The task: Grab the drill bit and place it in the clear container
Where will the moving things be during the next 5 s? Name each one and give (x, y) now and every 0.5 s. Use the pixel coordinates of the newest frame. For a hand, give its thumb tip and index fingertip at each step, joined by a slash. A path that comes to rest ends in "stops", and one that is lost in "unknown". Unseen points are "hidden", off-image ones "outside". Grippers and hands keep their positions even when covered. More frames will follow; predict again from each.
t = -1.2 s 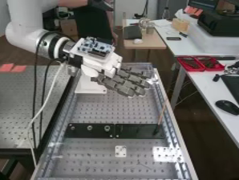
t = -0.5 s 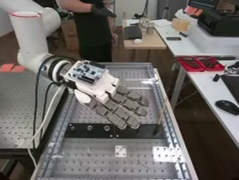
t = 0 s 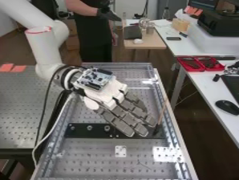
thin drill bit: (138, 125) hidden hidden hidden hidden hidden hidden hidden (135, 75) (133, 62) (133, 66)
five-fingered robot hand: (126, 109)/(145, 112) (130, 114)/(145, 115) (134, 118)/(145, 119) (137, 122)/(141, 122) (138, 123)/(140, 123) (138, 123)/(140, 123) (138, 121)/(140, 121) (137, 105)/(139, 105) (132, 69)/(135, 68) (131, 57)/(134, 56) (131, 62)/(135, 61)
human hand, black glove on the left: (115, 15)/(121, 20) (117, 18)/(123, 23) (119, 21)/(124, 26) (121, 24)/(125, 28) (122, 25)/(125, 29) (122, 26)/(125, 29) (122, 23)/(126, 26) (122, 20)/(126, 23) outside (122, 6)/(126, 7) (121, 6)/(126, 7)

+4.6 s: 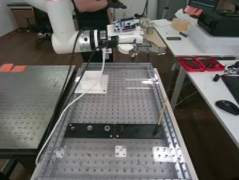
thin drill bit: (133, 61) (133, 67) (133, 74) (132, 78) stops
five-fingered robot hand: (131, 56)/(134, 55) (131, 63)/(135, 63) (131, 71)/(136, 71) (131, 59)/(140, 59) (126, 37)/(142, 35) (120, 27)/(140, 22) (119, 25)/(142, 20) (119, 25)/(145, 18) (118, 24)/(147, 16) (117, 21)/(150, 12) (117, 21)/(151, 10)
human hand, bare on the right: outside outside (118, 39)/(117, 45) outside outside (126, 34)/(133, 32) (126, 34)/(133, 32) (125, 34)/(133, 31) (125, 33)/(133, 29) (125, 34)/(133, 30) (127, 33)/(134, 27)

